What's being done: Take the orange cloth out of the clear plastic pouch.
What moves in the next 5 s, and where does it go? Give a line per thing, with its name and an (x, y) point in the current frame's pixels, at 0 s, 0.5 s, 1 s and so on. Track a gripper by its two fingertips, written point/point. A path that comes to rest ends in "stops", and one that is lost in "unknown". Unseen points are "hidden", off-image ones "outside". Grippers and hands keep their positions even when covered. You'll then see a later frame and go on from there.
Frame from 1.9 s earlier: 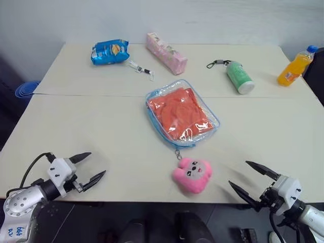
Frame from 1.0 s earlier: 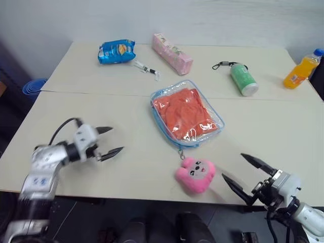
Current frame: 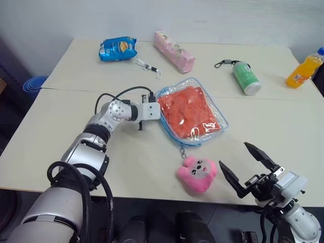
clear plastic pouch with blue trim: (191, 112) (191, 116) (191, 120) (191, 126) (191, 127) (189, 128) (186, 128) (187, 128) (185, 126) stops
orange cloth: (189, 112) (189, 116) (188, 120) (188, 125) (188, 126) (186, 127) (183, 127) stops
pink plush keychain: (197, 174) (199, 171) (201, 169) (203, 171) (203, 172) (203, 173) (201, 172) (195, 168) (188, 167) (190, 170) (192, 171)
left gripper: (162, 111)/(163, 114) (169, 124)/(169, 127) (176, 137)/(176, 139) (179, 150)/(179, 152) (180, 147)/(186, 157) (146, 146)/(145, 169) (141, 152)/(138, 178) (144, 154)/(142, 180) (147, 153)/(145, 179) (134, 153)/(133, 177) (137, 153)/(136, 178)
right gripper: (244, 142)/(219, 160) (254, 147)/(230, 166) (264, 151)/(240, 171) (271, 155)/(248, 176) (268, 157)/(246, 176) (267, 172)/(250, 196) (231, 170)/(220, 195) (204, 165)/(198, 177) (194, 162)/(190, 175) (232, 158)/(223, 184) (246, 155)/(238, 183)

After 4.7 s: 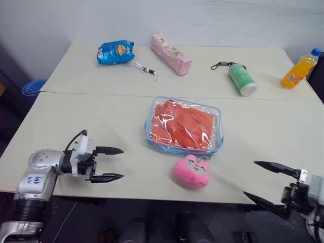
clear plastic pouch with blue trim: (185, 126) (184, 126) (184, 126) (182, 126) (182, 126) (183, 126) (189, 126) (193, 127) stops
orange cloth: (182, 125) (182, 125) (181, 125) (180, 124) (180, 124) (182, 125) (186, 124) (190, 125) (191, 127) stops
pink plush keychain: (192, 171) (192, 171) (191, 171) (190, 171) (191, 171) (186, 169) (150, 156) (116, 143) (123, 150) (125, 152) (125, 153)
left gripper: (124, 152)/(124, 176) (146, 154)/(144, 180) (168, 157)/(164, 185) (178, 159)/(173, 188) (185, 159)/(182, 184) (189, 159)/(187, 176) (148, 151)/(150, 159) (117, 140)/(118, 144) (129, 128)/(128, 149) (154, 121)/(149, 146) (162, 127)/(158, 141)
right gripper: (254, 162)/(243, 192) (240, 150)/(234, 177) (227, 137)/(225, 162) (218, 134)/(220, 147) (216, 139)/(219, 142) (218, 142)/(221, 144) (223, 143)/(225, 145) (232, 145)/(233, 150) (247, 151)/(241, 172) (249, 155)/(238, 183) (246, 160)/(233, 187)

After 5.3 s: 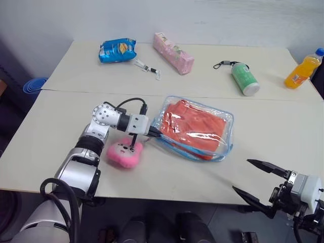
clear plastic pouch with blue trim: (193, 129) (196, 131) (199, 129) (199, 130) (198, 129) (196, 127) (199, 125) (195, 124) (190, 124) (190, 129) (187, 132)
orange cloth: (192, 129) (192, 131) (195, 129) (195, 128) (194, 127) (189, 124) (193, 132) (234, 126) (283, 116) (286, 140) (290, 150)
pink plush keychain: (125, 153) (125, 153) (129, 155) (133, 154) (133, 154) (133, 155) (137, 155) (135, 156) (133, 157) (130, 158) (124, 160)
left gripper: (163, 134)/(161, 136) (164, 136)/(165, 140) (171, 133)/(172, 135) (173, 136)/(174, 138) (174, 138)/(175, 140) (177, 139)/(177, 141) (180, 132)/(180, 134) (176, 133)/(176, 135) (170, 136)/(170, 138) (168, 141)/(168, 143) (158, 145)/(158, 156)
right gripper: (247, 160)/(232, 186) (222, 159)/(211, 187) (206, 153)/(194, 176) (203, 137)/(191, 147) (196, 138)/(189, 146) (187, 134)/(185, 138) (194, 142)/(191, 146) (245, 129)/(243, 134) (305, 111)/(305, 115) (294, 149)/(292, 153) (308, 154)/(297, 175)

